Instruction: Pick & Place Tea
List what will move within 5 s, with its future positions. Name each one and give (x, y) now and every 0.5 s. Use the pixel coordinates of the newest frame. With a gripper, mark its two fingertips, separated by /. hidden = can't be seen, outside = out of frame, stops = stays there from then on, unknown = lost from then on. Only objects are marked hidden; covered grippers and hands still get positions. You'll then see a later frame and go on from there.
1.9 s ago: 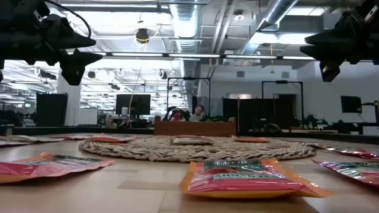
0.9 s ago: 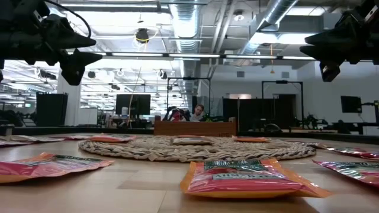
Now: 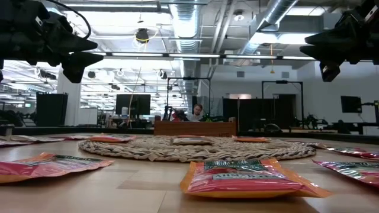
robot's right gripper: (304, 43)/(300, 49) (302, 27)/(299, 35) (300, 4)/(299, 11) (290, 39)/(291, 42) (285, 80)/(285, 82) (279, 112)/(276, 113) (285, 140)/(281, 141) (282, 143)/(281, 144) (285, 146)/(285, 146) (282, 133)/(282, 133) (283, 133)/(283, 133)

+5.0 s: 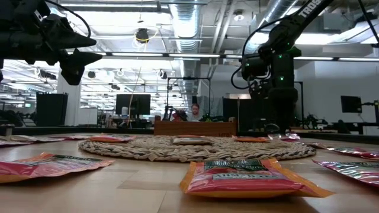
red tea packet: (284, 137) (281, 130) (280, 128) (286, 136) (291, 141) (291, 141) (288, 141) (288, 140) (261, 113) (227, 90) (217, 103)
robot's right gripper: (283, 133)/(283, 133) (280, 120)/(280, 120) (279, 104)/(279, 104) (279, 102)/(279, 102) (290, 120)/(296, 123) (297, 146)/(302, 145) (292, 147)/(295, 145) (294, 146)/(294, 146) (269, 106)/(269, 106) (228, 82)/(228, 82) (219, 97)/(219, 97)

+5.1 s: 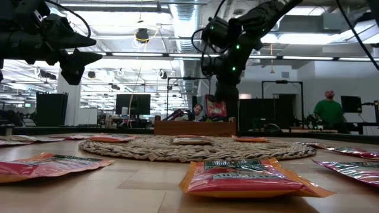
red tea packet: (216, 106) (220, 112) (219, 113) (219, 116) (219, 118) (219, 120) (220, 122) stops
robot's right gripper: (219, 100)/(219, 100) (223, 105)/(223, 105) (221, 107)/(221, 107) (222, 110)/(222, 110) (221, 111)/(221, 111) (221, 114)/(222, 111) (221, 104)/(222, 97) (234, 86)/(235, 82) (224, 107)/(224, 106) (225, 113)/(225, 111) (224, 97)/(224, 95)

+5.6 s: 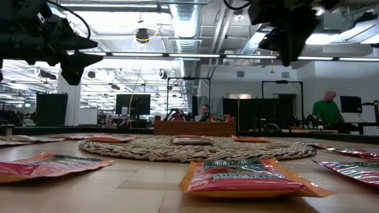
red tea packet: (356, 153) (356, 153) (356, 153) (356, 153) (356, 152) (352, 149) (346, 144) (338, 127) (296, 80) (242, 68) (228, 79)
robot's right gripper: (296, 61)/(290, 66) (346, 86)/(332, 90) (354, 128)/(341, 129) (347, 139)/(336, 139) (349, 157)/(337, 156) (343, 156)/(341, 156) (334, 148)/(334, 148) (329, 118)/(329, 118) (270, 61)/(270, 61) (236, 59)/(236, 59) (230, 62)/(230, 62)

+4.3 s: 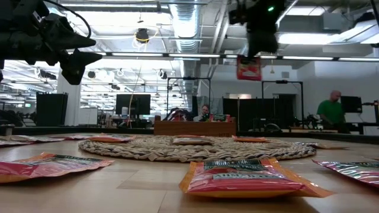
red tea packet: (249, 68) (232, 68) (224, 95) (219, 108) (219, 113) (219, 119) (218, 123) stops
robot's right gripper: (248, 59)/(248, 59) (232, 61)/(232, 61) (223, 84)/(223, 84) (216, 97)/(216, 97) (222, 103)/(222, 103) (222, 109)/(222, 109) (220, 110)/(220, 110) stops

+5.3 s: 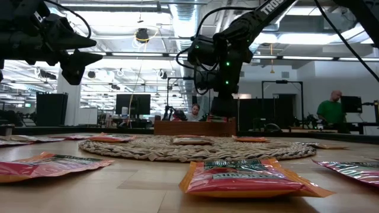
red tea packet: (359, 172) (359, 172) (359, 172) (359, 172) (359, 172) (359, 172) (357, 172) (353, 170) (350, 148) (346, 101) (275, 42)
robot's right gripper: (221, 110)/(222, 102) (231, 66)/(231, 61) (301, 39)/(288, 49) (348, 62)/(318, 76) (376, 88)/(336, 103) outside/(343, 145) (371, 167)/(344, 163) (368, 173)/(353, 170) (371, 166)/(371, 166) (339, 72)/(339, 72) (251, 28)/(251, 28)

